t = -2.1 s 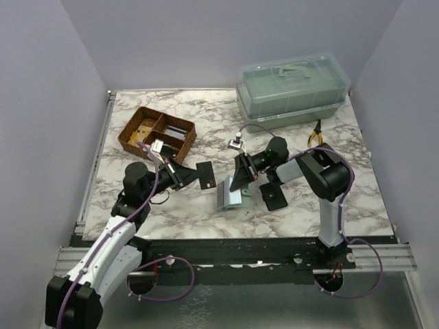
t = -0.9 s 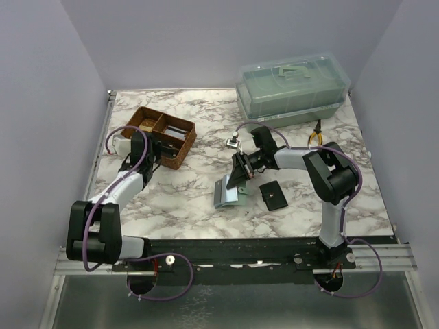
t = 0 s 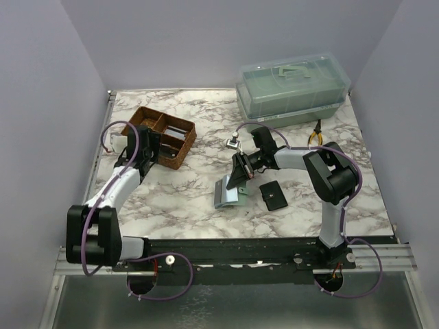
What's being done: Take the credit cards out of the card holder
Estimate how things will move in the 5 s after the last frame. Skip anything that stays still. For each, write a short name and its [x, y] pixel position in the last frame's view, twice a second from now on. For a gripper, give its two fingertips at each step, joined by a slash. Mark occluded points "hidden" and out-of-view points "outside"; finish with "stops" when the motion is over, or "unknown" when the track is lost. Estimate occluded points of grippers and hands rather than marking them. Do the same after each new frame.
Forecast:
light green card holder: [230, 192] [226, 182] [236, 185] [245, 182] stops
black credit card: [218, 192] [214, 180] [228, 183] [237, 180] [237, 180] [237, 180] [237, 180] [237, 180] stops
robot's left gripper: [157, 147]/[159, 133] [186, 155]/[193, 144] [205, 176]/[215, 169] [217, 183]/[230, 177] [227, 179]/[235, 174] [231, 177]/[237, 173] [227, 179]/[234, 174] [228, 179]/[234, 176] [230, 181]/[235, 178] [233, 179]/[238, 177] [238, 179]/[241, 178]
robot's right gripper: [227, 188]/[227, 188] [224, 179]/[224, 179] [246, 182]/[246, 182] [256, 169]/[262, 163] [247, 173]/[248, 171] [248, 175]/[249, 175] stops

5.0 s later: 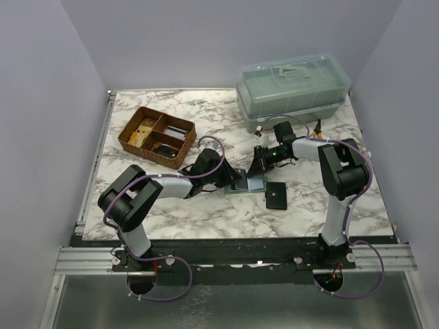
light green card holder: [245, 182] [245, 182] [242, 169] [242, 165] [245, 162] [250, 161] [250, 162] [246, 164] [249, 164] stops
black credit card: [240, 179] [237, 179] [237, 168] [239, 165] [242, 162] [247, 161] [244, 162] [237, 165] [240, 165] [245, 164] [247, 163]
robot's left gripper: [238, 179]/[241, 177] [238, 179]/[238, 179] [237, 168]/[237, 168] [239, 165]/[239, 165] [242, 164]/[242, 164] [248, 161]/[248, 161] [244, 164]/[244, 164] [236, 165]/[236, 165] [238, 165]/[238, 165] [246, 166]/[246, 166] [246, 164]/[246, 164]
robot's right gripper: [247, 176]/[248, 176] [246, 172]/[249, 172] [246, 170]/[246, 170] [246, 167]/[246, 168] [250, 165]/[249, 166] [253, 163]/[253, 163] stops

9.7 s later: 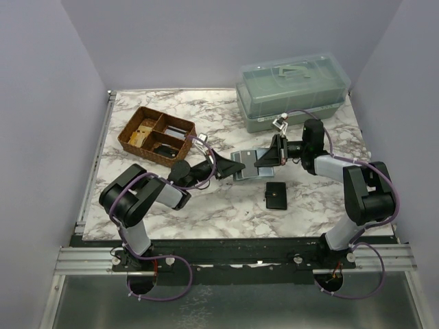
light green card holder: [252, 164] [254, 163] [255, 161] [257, 161] [260, 160] [259, 160] [259, 161] [259, 161] stops
black credit card: [249, 164] [247, 162] [251, 160] [255, 160] [259, 159] [257, 161] stops
robot's left gripper: [244, 164]/[244, 164] [239, 162]/[239, 162] [247, 160]/[247, 160] [250, 162]/[250, 162] [257, 161]/[257, 161] [255, 168]/[256, 167] [234, 166]/[237, 165] [232, 168]/[239, 165] [241, 165]/[245, 163] stops

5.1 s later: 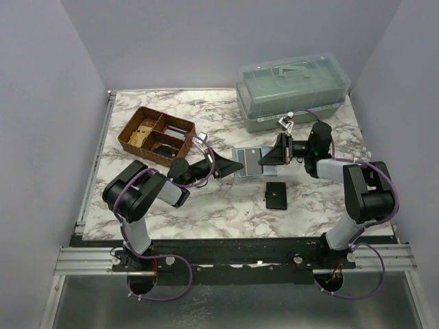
light green card holder: [254, 162] [251, 162] [247, 158] [250, 159] [256, 163] [251, 162] [242, 161] [240, 171] [236, 180] [229, 182] [228, 183]
black credit card: [253, 162] [250, 162] [249, 157] [254, 159] [260, 163] [261, 162] [262, 161] [265, 159] stops
robot's left gripper: [242, 164]/[242, 164] [238, 163]/[238, 163] [232, 159]/[232, 159] [238, 164]/[238, 164] [245, 165]/[245, 165] [237, 163]/[237, 163] [229, 163]/[229, 163] [226, 174]/[226, 174] [226, 182]/[226, 182] [214, 184]/[221, 178] [200, 175]/[211, 169]
robot's right gripper: [260, 162]/[260, 162] [259, 162]/[259, 162] [263, 159]/[263, 159] [264, 159]/[263, 160] [263, 160]/[263, 160] [263, 160]/[263, 160] [264, 159]/[264, 159] [269, 156]/[269, 156] stops

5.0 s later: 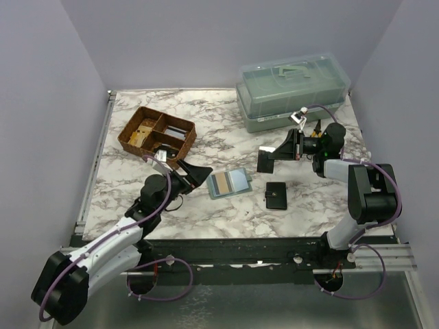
black credit card: [266, 160] [261, 164] [260, 166] [236, 155] [211, 143] [189, 135] [175, 140] [162, 144] [160, 146] [161, 148] [163, 149]
robot's left gripper: [200, 175]/[211, 169] [228, 165]/[237, 164] [251, 171]/[257, 171] [257, 170]/[257, 170] [218, 153]/[218, 153] [184, 134]/[184, 134] [159, 133]/[159, 133] [162, 144]/[162, 144] [160, 142]/[160, 142] [159, 145]/[160, 141] [160, 131]/[166, 116]
robot's right gripper: [269, 156]/[269, 156] [263, 161]/[263, 161] [262, 163]/[262, 163] [262, 163]/[260, 164] [268, 155]/[264, 155] [263, 137]/[269, 131] [267, 131]/[276, 124] [263, 129]/[272, 126] [263, 127]/[272, 125] [264, 131]/[273, 128] [266, 133]/[275, 128]

